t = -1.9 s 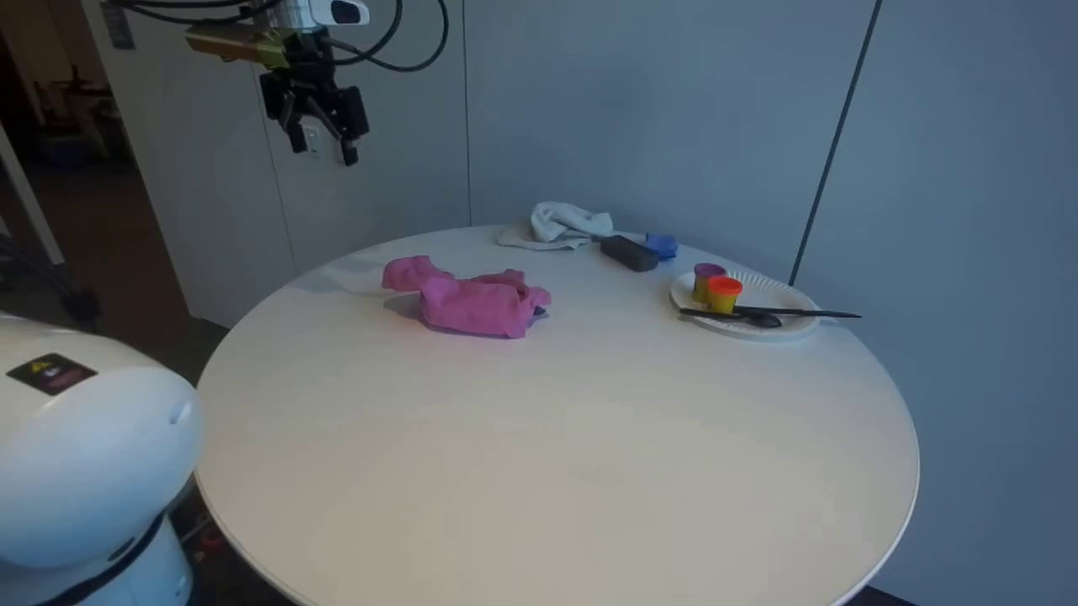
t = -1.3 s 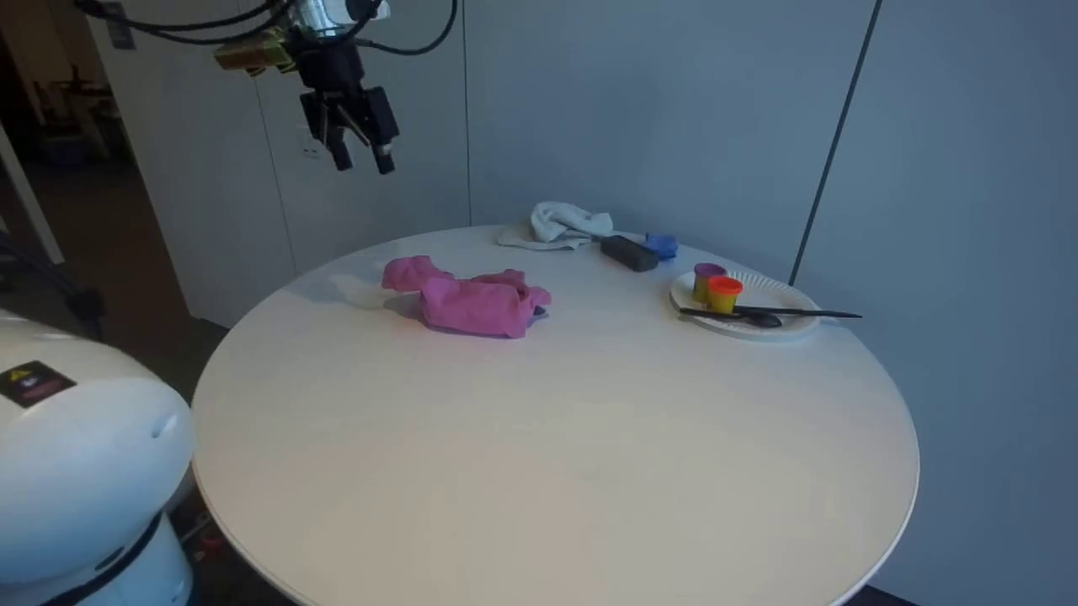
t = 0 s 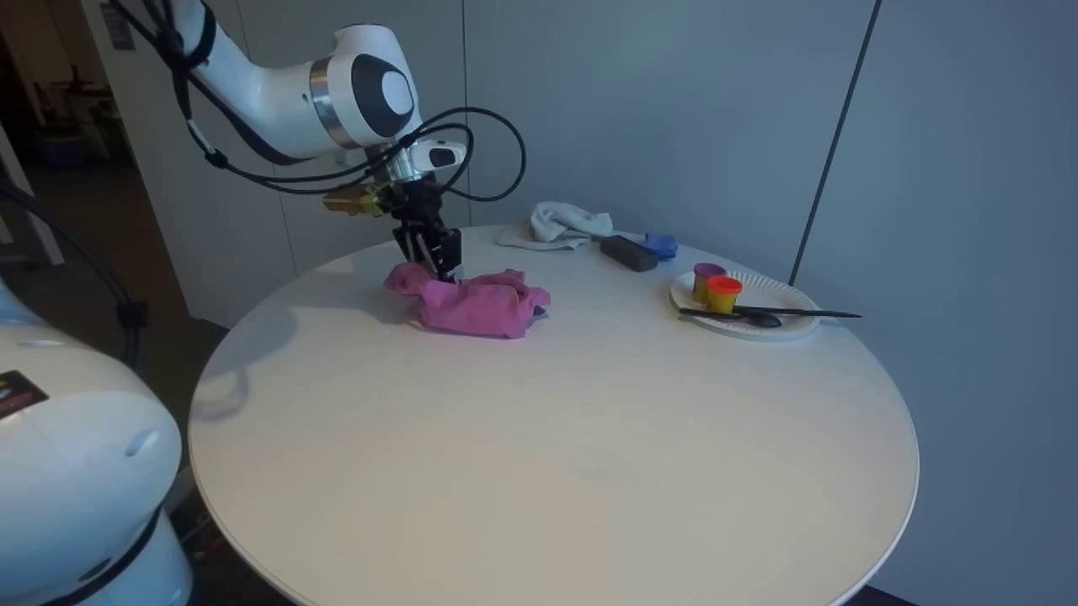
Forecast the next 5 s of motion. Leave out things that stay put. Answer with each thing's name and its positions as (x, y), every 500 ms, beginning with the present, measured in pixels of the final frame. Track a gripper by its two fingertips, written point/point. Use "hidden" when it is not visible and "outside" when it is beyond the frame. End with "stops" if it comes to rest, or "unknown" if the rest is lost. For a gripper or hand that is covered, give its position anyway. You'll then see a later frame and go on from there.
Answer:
pink shirt: (472, 301) (465, 287) (407, 304) (379, 331) (361, 338) (352, 343) stops
gripper: (451, 290)/(435, 287) (437, 232)/(435, 231) (400, 233)/(398, 234) (351, 319)/(350, 320) (319, 323)/(315, 323) (371, 251)/(352, 258) (400, 260)/(375, 264) (392, 291)/(378, 299) (397, 322)/(388, 324) (391, 330)/(389, 329) (386, 324)/(386, 323)

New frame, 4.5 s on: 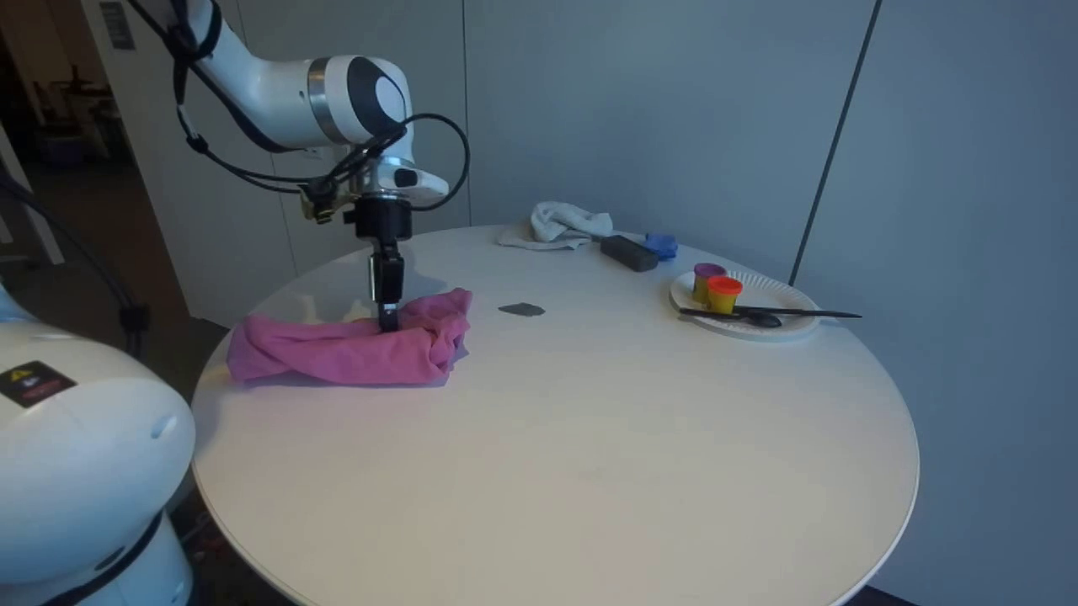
gripper: (392, 331)/(389, 330) (386, 325)/(385, 324) (405, 288)/(404, 288) (395, 264)/(395, 267) (414, 248)/(402, 242) (385, 287)/(368, 267) (349, 301)/(342, 287) (380, 327)/(378, 314) (404, 320)/(398, 299) (402, 328)/(395, 304) (405, 308)/(397, 284)

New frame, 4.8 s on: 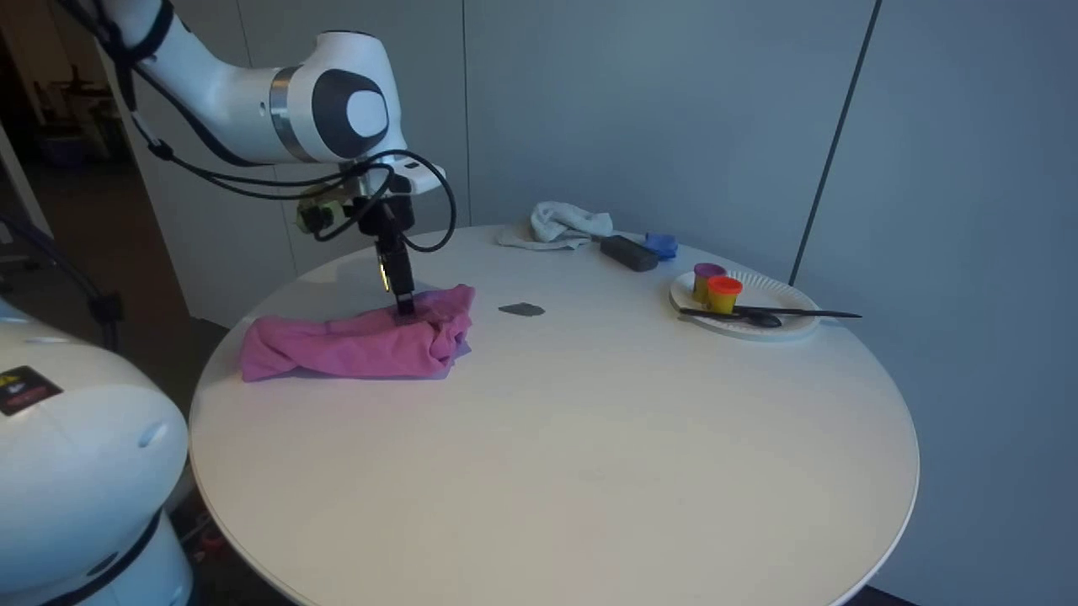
pink shirt: (360, 340) (360, 341) (360, 341) (361, 341) (362, 337) (362, 338) (361, 340) (365, 342) (399, 300) (409, 246) (407, 267)
gripper: (409, 312)/(399, 289) (395, 319)/(390, 295) (391, 334)/(391, 311) (392, 336)/(392, 325) (391, 330)/(391, 326) (389, 326)/(387, 310) (389, 326)/(387, 319) (393, 316)/(392, 315) (407, 262)/(405, 262) (409, 202)/(406, 202) (416, 204)/(393, 199)

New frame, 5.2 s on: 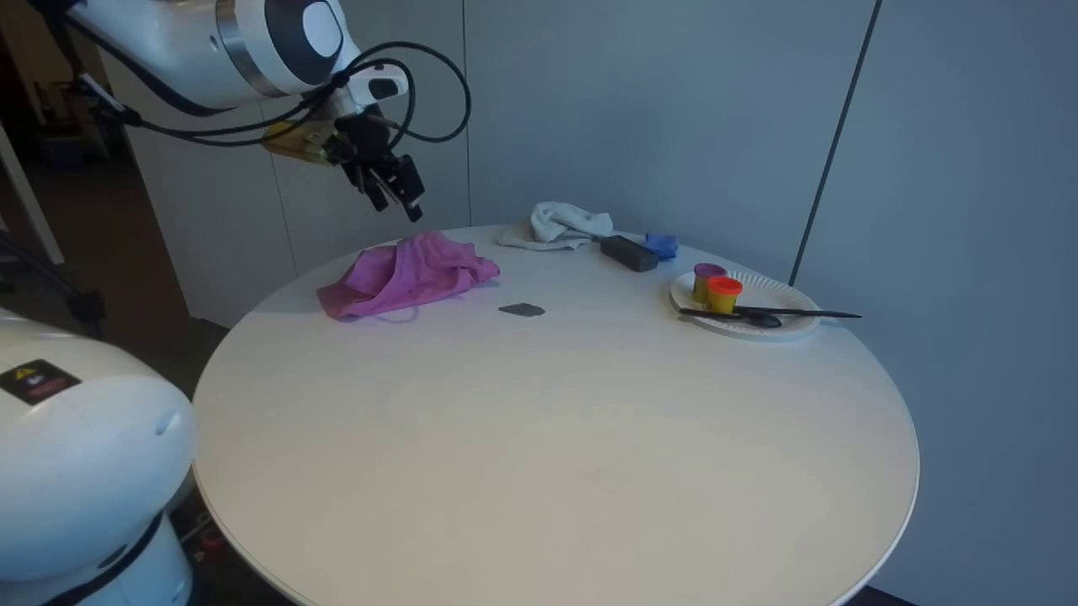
pink shirt: (406, 276) (406, 276) (406, 276) (406, 276) (406, 277) (407, 280) (410, 293) (412, 318) (416, 338) stops
gripper: (416, 217)/(385, 208) (427, 240)/(396, 232) (431, 236)/(398, 227) (434, 243)/(405, 235) (427, 248)/(418, 245) (429, 259)/(427, 258) (449, 319)/(447, 319) (443, 346)/(443, 347) (436, 332)/(436, 340) (421, 277)/(416, 277) (399, 273)/(395, 254)

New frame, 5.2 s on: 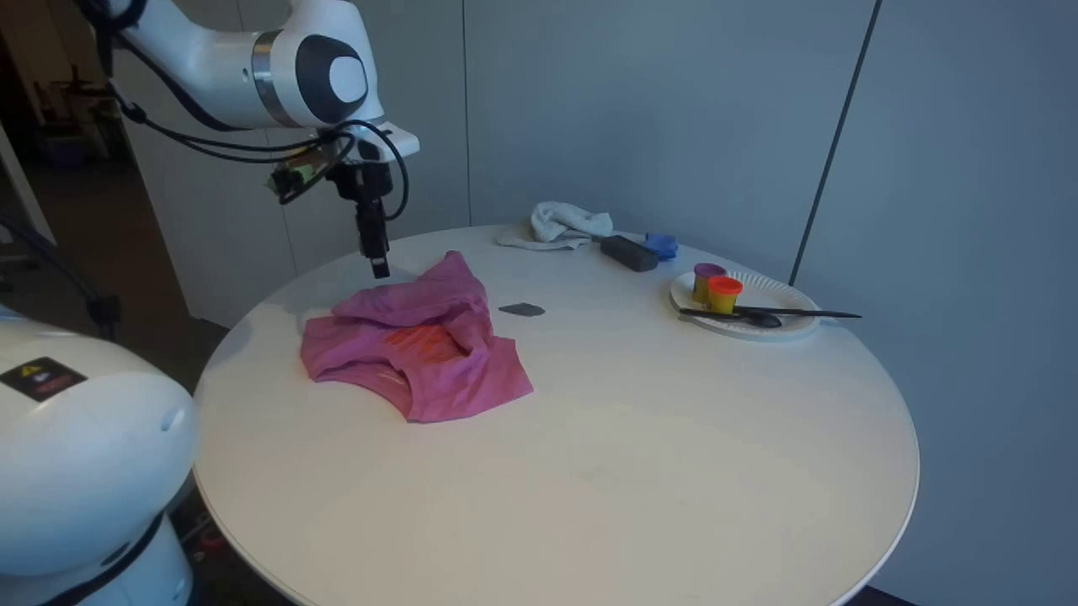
gripper: (383, 276)/(382, 252) (339, 308)/(349, 280) (353, 321)/(364, 290) (368, 326)/(375, 303) (376, 316)/(377, 312) (373, 318)/(376, 301) (373, 318)/(376, 296) (375, 309)/(375, 305) (386, 293)/(386, 291) (429, 258)/(426, 256) (430, 259)/(418, 246)

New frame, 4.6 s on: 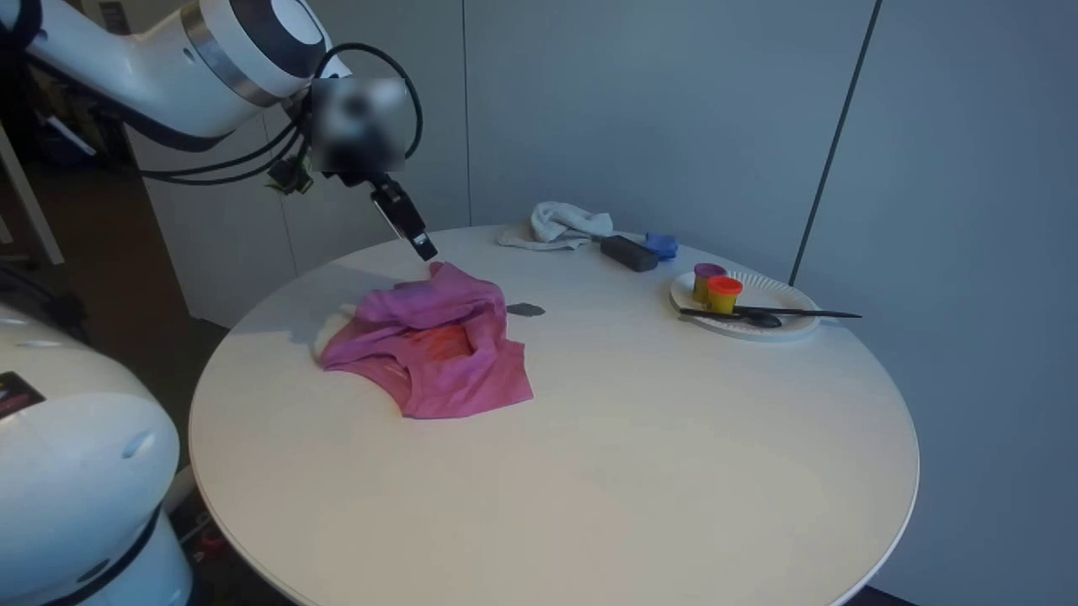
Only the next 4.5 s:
gripper: (432, 255)/(427, 251) (424, 268)/(412, 252) (399, 317)/(396, 297) (384, 321)/(393, 304) (390, 308)/(408, 289) (406, 315)/(421, 291) (408, 327)/(423, 299) (415, 323)/(421, 310) (419, 284)/(419, 283) (460, 241)/(459, 241)

